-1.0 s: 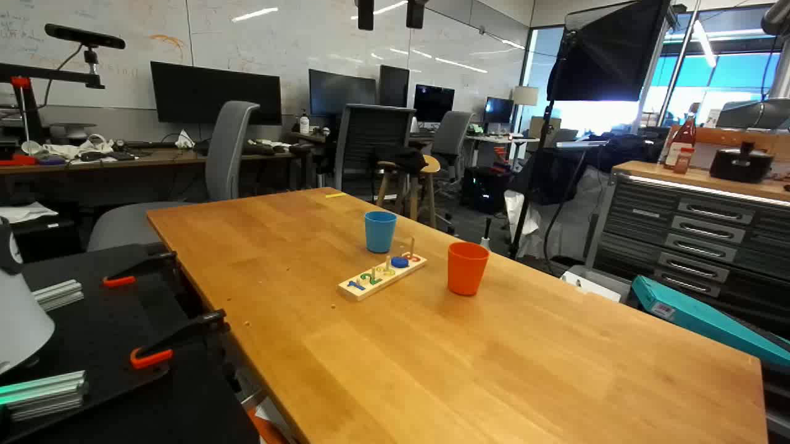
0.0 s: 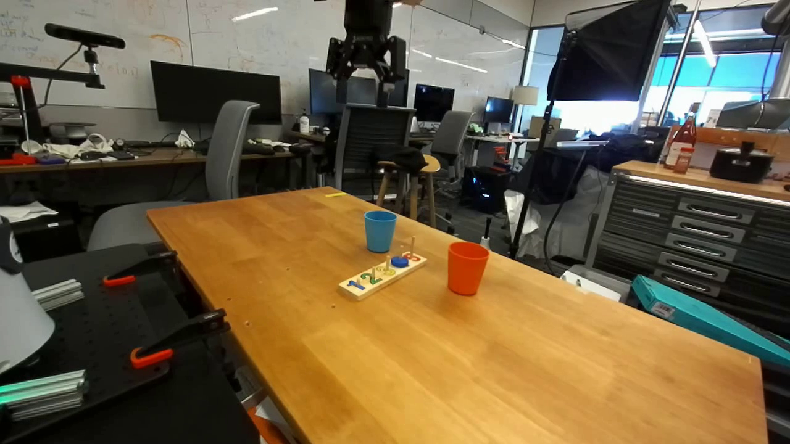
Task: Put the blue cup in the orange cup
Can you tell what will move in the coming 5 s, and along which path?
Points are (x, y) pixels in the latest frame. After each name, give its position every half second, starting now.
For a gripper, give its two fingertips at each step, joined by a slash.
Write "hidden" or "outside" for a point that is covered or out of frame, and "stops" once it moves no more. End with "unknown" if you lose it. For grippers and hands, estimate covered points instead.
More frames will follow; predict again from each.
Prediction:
blue cup: (380, 232) (380, 232) (380, 232) (380, 232) (377, 231) (373, 231) (386, 232) (422, 207) (442, 208) (457, 218) (470, 226)
gripper: (382, 108)/(344, 104) (387, 168)/(354, 163) (392, 200)/(360, 194) (378, 213)/(347, 206) (371, 226)/(345, 220) (363, 230)/(354, 228) (376, 225)/(373, 224) (411, 197)/(409, 196) (444, 174)/(441, 174) (466, 195)/(463, 194) (460, 209)/(457, 208)

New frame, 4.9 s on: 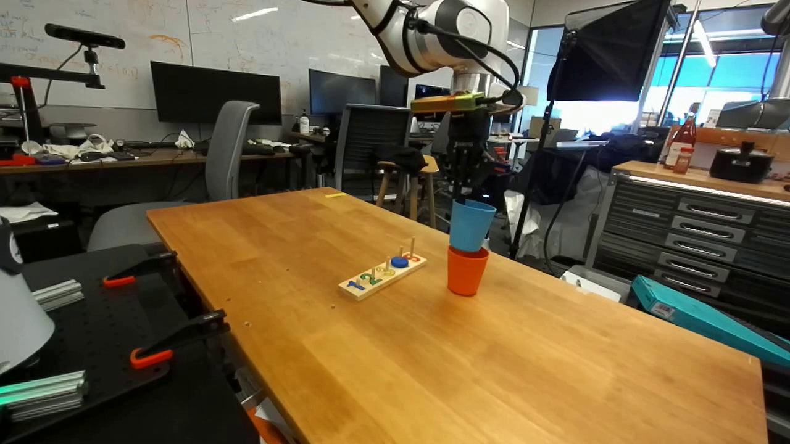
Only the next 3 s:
blue cup: (470, 226) (470, 226) (469, 227) (468, 239) (467, 252) stops
gripper: (461, 208)/(458, 207) (458, 211)/(455, 211) (460, 209)/(457, 209) (468, 211)/(450, 207) (462, 192)/(428, 186) (431, 149)/(398, 145) (419, 108)/(384, 107)

